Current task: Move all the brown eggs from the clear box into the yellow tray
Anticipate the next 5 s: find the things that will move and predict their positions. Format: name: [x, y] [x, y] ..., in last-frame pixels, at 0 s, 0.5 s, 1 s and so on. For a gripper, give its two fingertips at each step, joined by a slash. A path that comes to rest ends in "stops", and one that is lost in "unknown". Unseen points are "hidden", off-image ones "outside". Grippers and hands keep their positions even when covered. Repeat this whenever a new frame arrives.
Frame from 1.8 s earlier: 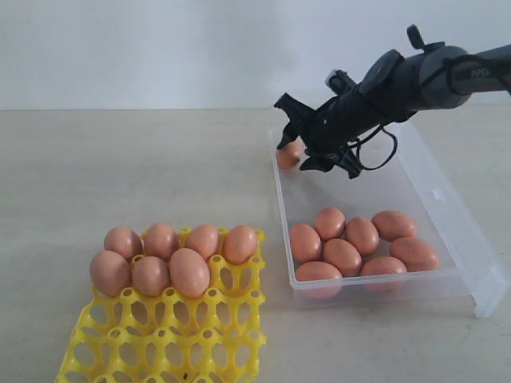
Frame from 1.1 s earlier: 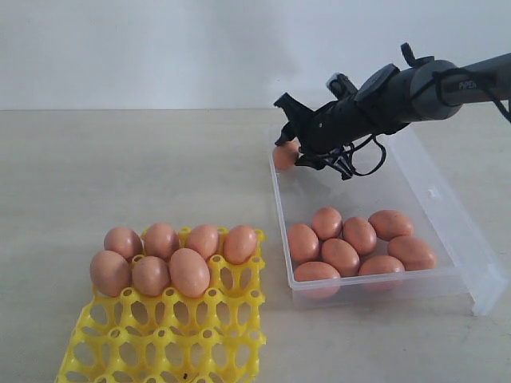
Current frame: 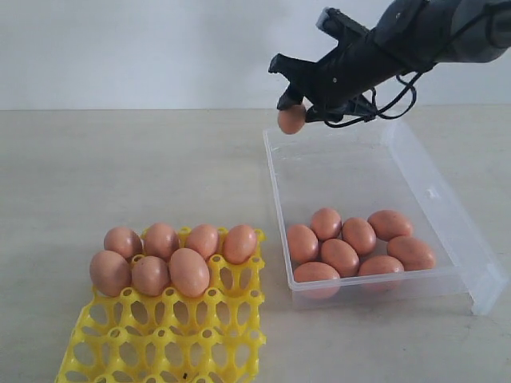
brown egg: [291, 118] [242, 134] [220, 184] [233, 253] [236, 269] [236, 276] [235, 278] [235, 281] stops
robot's right gripper: [282, 103]/[305, 113] [208, 88]/[237, 79] [200, 215]/[232, 200] [215, 261]/[246, 246] [219, 274]/[249, 258] [221, 279]/[251, 262] [215, 283]/[246, 263] [209, 292]/[253, 263] [258, 162]/[298, 146] [376, 103]/[395, 103] [323, 195]/[339, 193]

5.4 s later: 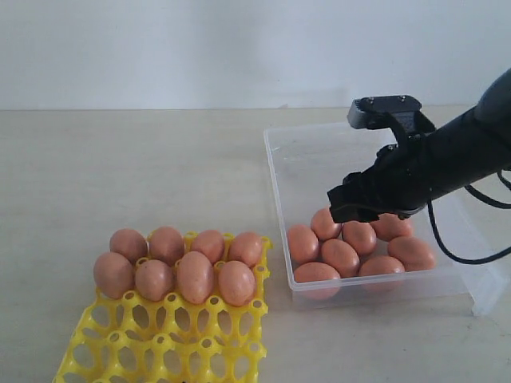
brown egg: [359, 235] [360, 236] [364, 234] [366, 233] hidden [105, 146] [62, 264] [86, 298] [95, 303] [88, 300] [78, 295]
brown egg: [390, 225] hidden [403, 225] [402, 224] [399, 225] hidden [396, 219] [385, 211] [371, 201] [343, 187] [311, 172]
yellow egg tray: [170, 316] [170, 316] [170, 316] [170, 316] [170, 316] [170, 316] [170, 316] [181, 315] [186, 313] stops
robot's right gripper: [333, 214]/[363, 207] [341, 232]/[373, 226] [342, 243]/[374, 238] [345, 239]/[371, 235] [332, 95]/[364, 88] [77, 172]/[112, 149] [26, 302]/[58, 270] [68, 321]/[100, 295] [76, 327]/[106, 300] [75, 334]/[104, 305] [70, 324]/[95, 288]

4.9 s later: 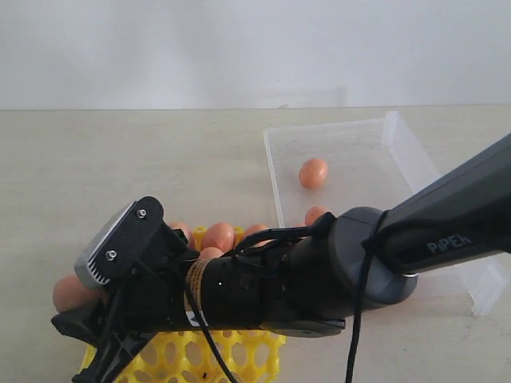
brown egg: [77, 295] [84, 294] [91, 293] [104, 300] [119, 310] stops
brown egg: [322, 223] [322, 223] [322, 223] [322, 223] [322, 223] hidden [321, 225] [320, 230] [316, 152] [256, 135] [161, 158]
brown egg: [313, 173] [302, 169] [291, 165] [284, 163] stops
robot's right gripper: [60, 323]/[87, 287] [97, 325]/[119, 288] [93, 323]/[114, 286] [79, 318]/[108, 276] [78, 312]/[105, 273] [284, 152]/[295, 149] [308, 205]/[348, 197] [297, 233]/[332, 225] [299, 207]/[323, 200] [256, 13]/[292, 8] [97, 95]/[140, 90]

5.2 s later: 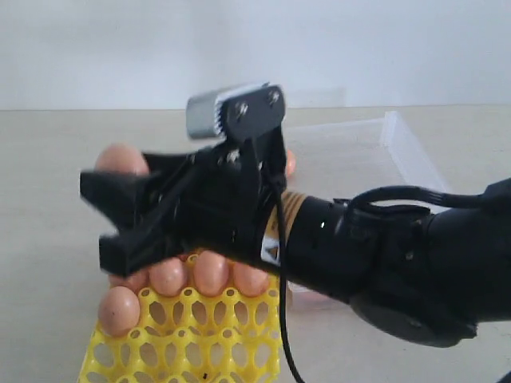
brown egg: [122, 168] [144, 235] [155, 278] [151, 284] [148, 291] [145, 295] [144, 294] [143, 285] hidden hidden hidden
robot's right gripper: [87, 179]/[128, 163] [101, 309]/[132, 276] [131, 292]/[160, 267] [124, 308]/[152, 280] [123, 310]/[151, 281] [123, 313]/[150, 281] [123, 313]/[149, 280] [116, 295]/[141, 259] [128, 297]/[151, 261] [127, 301]/[153, 258] [117, 273]/[149, 231]

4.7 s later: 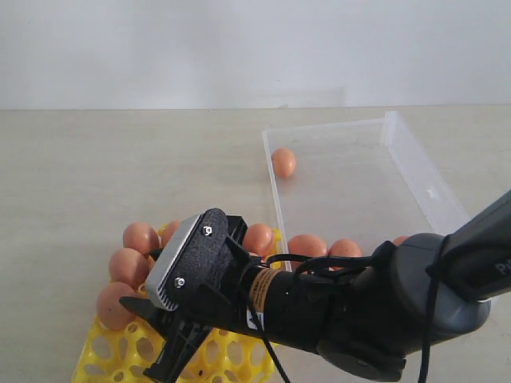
brown egg: [345, 258] [345, 258] [345, 258] [345, 258] [345, 260] [346, 261] [342, 223] [284, 99] [203, 30] [167, 77] [199, 215]
brown egg: hidden hidden hidden [379, 272] [379, 272] [379, 272] [364, 262] [344, 252] [335, 249] [335, 249] hidden
brown egg: [412, 255] [412, 255] [412, 255] [412, 255] [412, 255] [414, 255] [404, 258] [382, 259] [375, 263] [376, 265] hidden
robot's right gripper: [126, 302]/[154, 258] [247, 163]/[276, 156] [330, 207]/[356, 200] [322, 240]/[356, 234] [323, 261]/[357, 255] [326, 265]/[351, 262] [321, 224]/[346, 221] [303, 80]/[332, 75] [197, 54]/[232, 51] [73, 80]/[115, 68] [178, 244]/[208, 220]

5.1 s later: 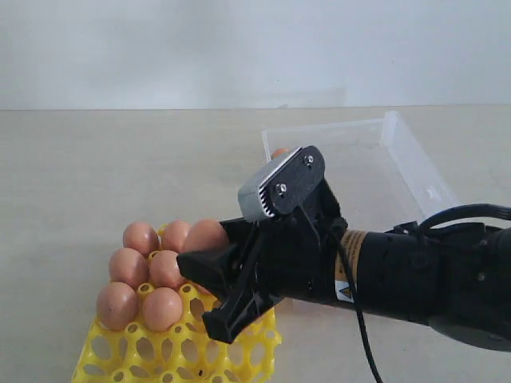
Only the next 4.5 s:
brown egg: [206, 243] [202, 261] [199, 278] [196, 294] [198, 300] [200, 306] [201, 310] stops
robot's right gripper: [182, 261]/[210, 234] [179, 304]/[203, 273] [171, 311]/[193, 279] [177, 319]/[198, 279] [168, 306]/[193, 262] [332, 122]/[359, 121] [336, 193]/[358, 191] [323, 211]/[345, 204] [318, 256]/[355, 245] [320, 257]/[345, 249]

